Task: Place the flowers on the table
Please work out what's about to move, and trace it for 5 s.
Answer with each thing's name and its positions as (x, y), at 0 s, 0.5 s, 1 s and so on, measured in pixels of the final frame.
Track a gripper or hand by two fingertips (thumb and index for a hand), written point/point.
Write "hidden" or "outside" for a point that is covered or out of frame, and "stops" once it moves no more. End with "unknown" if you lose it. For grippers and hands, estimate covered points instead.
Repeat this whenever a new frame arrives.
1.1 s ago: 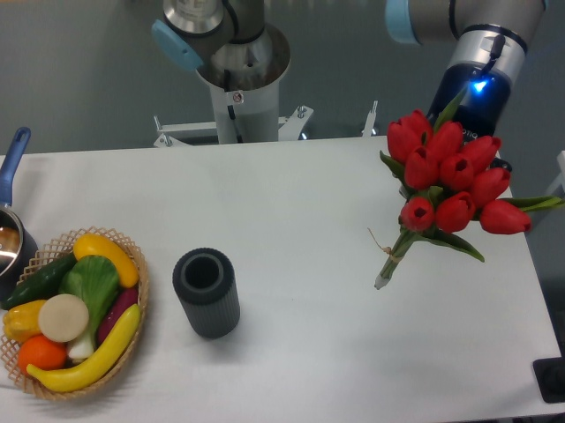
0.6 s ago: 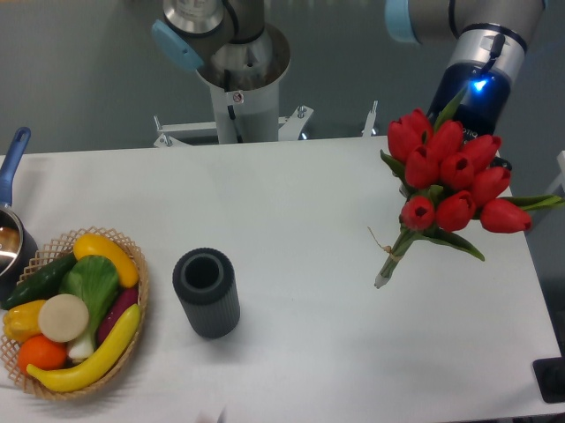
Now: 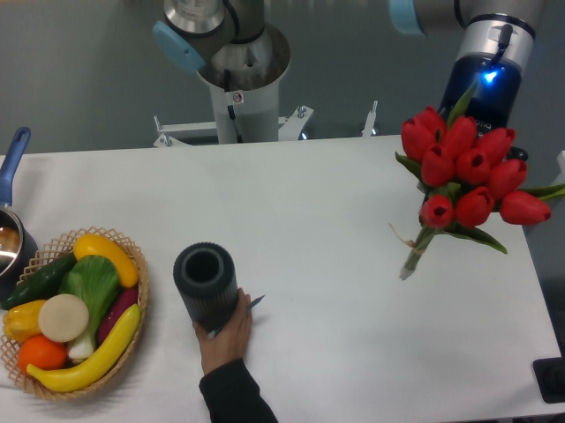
red tulip bouquet: (467, 185) (456, 209) (395, 281) (381, 295) (370, 305) (367, 310) (368, 318) stops
dark ribbed cylindrical vase: (207, 287) (212, 275) stops
human hand: (195, 323)/(241, 289) (200, 383)/(236, 343) outside outside outside outside outside outside outside outside outside
gripper: (456, 220)/(424, 209) (463, 234)/(432, 228) (419, 279)/(394, 273) (398, 287)/(378, 278) (387, 297)/(369, 287) (386, 300)/(369, 289) (399, 305)/(359, 280) (412, 284)/(360, 264) (465, 216)/(403, 202) (474, 161)/(414, 146) (479, 119)/(429, 100)

